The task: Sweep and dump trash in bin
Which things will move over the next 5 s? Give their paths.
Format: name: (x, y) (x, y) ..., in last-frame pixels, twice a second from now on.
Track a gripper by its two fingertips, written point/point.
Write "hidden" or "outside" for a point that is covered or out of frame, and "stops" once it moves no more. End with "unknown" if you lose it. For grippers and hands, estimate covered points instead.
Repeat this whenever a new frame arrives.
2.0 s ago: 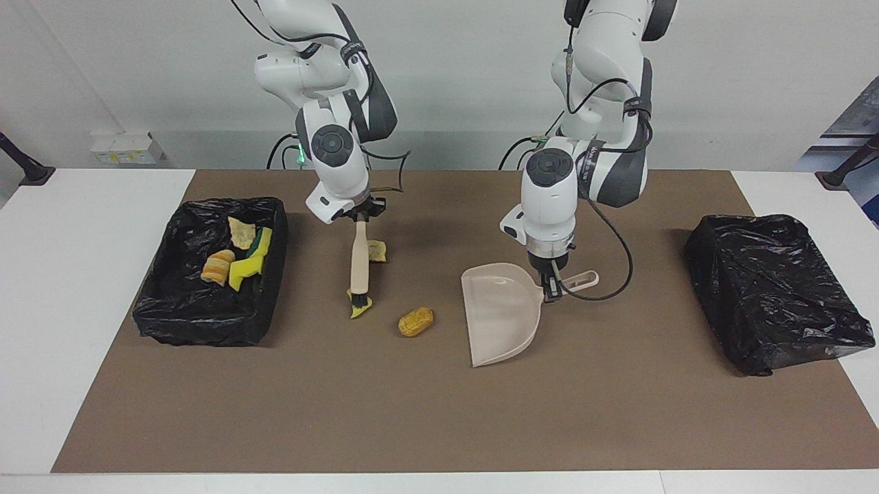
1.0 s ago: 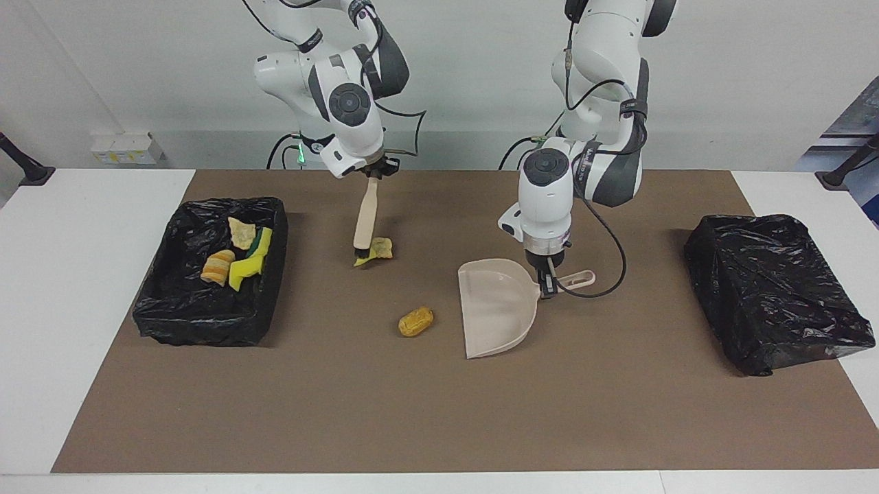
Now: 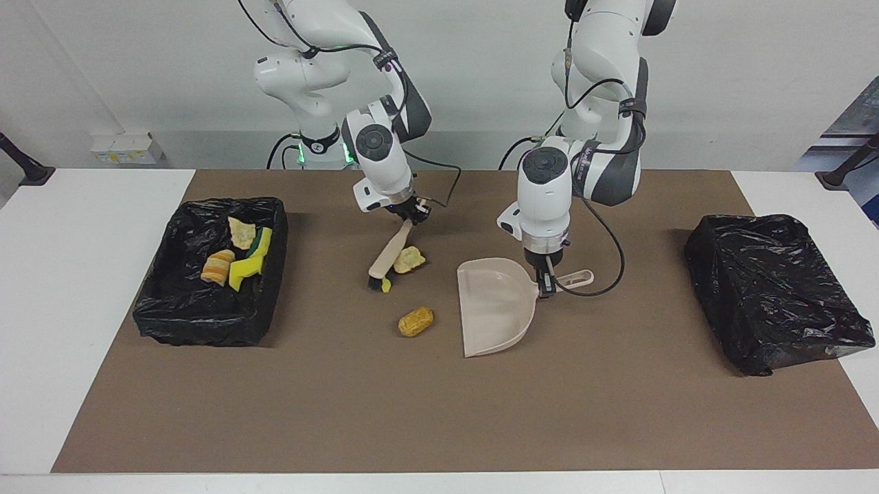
beige hand brush: (391, 251) (425, 278) (465, 270) (436, 262) (385, 291) (438, 287) (464, 282) (445, 271) (453, 241) (484, 216) (490, 218)
beige dustpan: (504, 302) (501, 301) (500, 301) (500, 301) (500, 301) (500, 301) (501, 300) (511, 295) (543, 274) (608, 238) (695, 224)
golden-brown bread roll: (416, 321) (427, 332) (431, 336) (431, 336) (431, 336) (471, 327) (498, 321) (507, 317) (540, 295) (604, 261) (703, 246)
yellow sponge piece: (383, 283) (427, 317) (470, 316) (474, 305) (474, 305) (488, 301) (499, 298) (508, 294) (540, 273) (602, 238) (692, 222)
pale croissant piece: (408, 259) (443, 281) (484, 281) (483, 281) (483, 281) (487, 279) (490, 277) (498, 274) (528, 254) (588, 218) (668, 204)
robot's left gripper: (541, 286)/(544, 297) (538, 285)/(540, 296) (536, 284)/(538, 295) (535, 285)/(538, 296) (535, 285)/(538, 296) (535, 285)/(538, 296) (536, 285)/(538, 296) (547, 284)/(550, 294) (577, 262)/(580, 272) (651, 226)/(655, 236) (745, 201)/(754, 211)
robot's right gripper: (409, 222)/(417, 225) (431, 244)/(441, 245) (460, 235)/(469, 234) (431, 221)/(441, 220) (377, 251)/(387, 250) (417, 261)/(427, 259) (463, 241)/(473, 239) (426, 235)/(436, 234) (438, 203)/(448, 201) (472, 179)/(481, 178) (477, 183)/(486, 182)

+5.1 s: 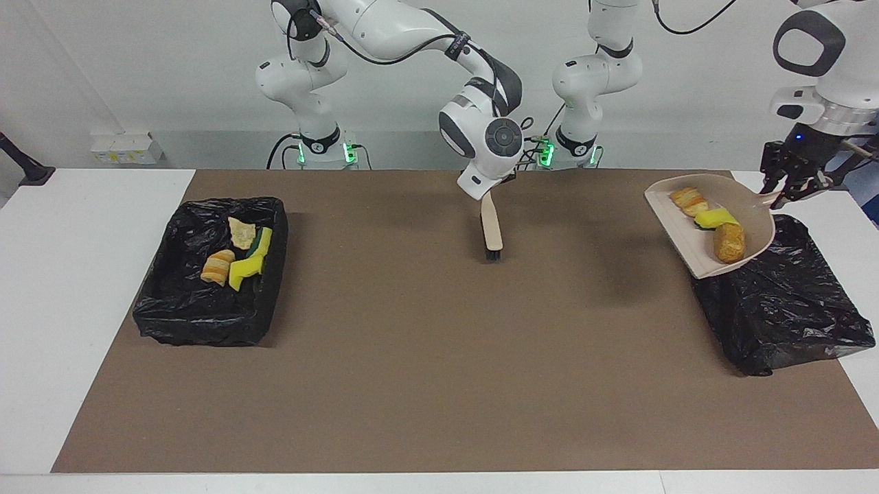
beige dustpan: (718, 221) (797, 229) (829, 243) (841, 240) (858, 231) (788, 252) (700, 278) (587, 296) (518, 311) (512, 335) (504, 342)
golden-brown bread roll: (729, 243) (813, 248) (841, 264) (762, 281) (741, 280) stops
yellow sponge piece: (716, 218) (796, 224) (829, 238) (808, 257) (809, 274) stops
pale croissant piece: (689, 202) (763, 208) (793, 223) (775, 242) (751, 242) stops
robot's left gripper: (767, 196)/(778, 206) (851, 195)/(864, 206) outside outside outside outside (761, 240)/(772, 252) (619, 251)/(631, 260) (531, 263)/(544, 268) (514, 287)/(528, 289) (498, 298)/(511, 299)
robot's right gripper: (480, 185)/(489, 184) (488, 194)/(497, 194) (464, 197)/(496, 197) (405, 202)/(445, 200) (330, 222)/(374, 218) (225, 229)/(274, 227) (198, 212)/(249, 213) (186, 199)/(238, 200) (183, 182)/(234, 182) (193, 183)/(243, 182) (194, 183)/(244, 182)

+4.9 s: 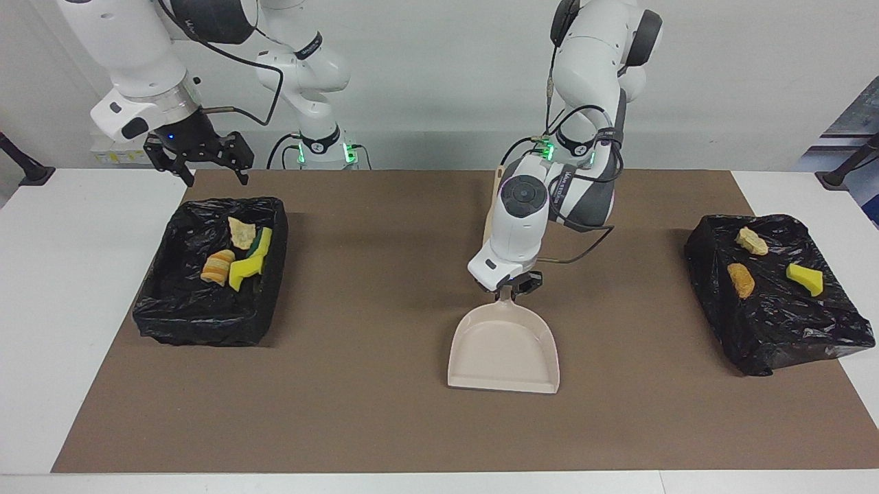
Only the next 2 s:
robot's left gripper: (498, 298)/(511, 298) (491, 298)/(519, 299) (526, 273)/(569, 273) (628, 215)/(675, 218) (668, 173)/(717, 176)

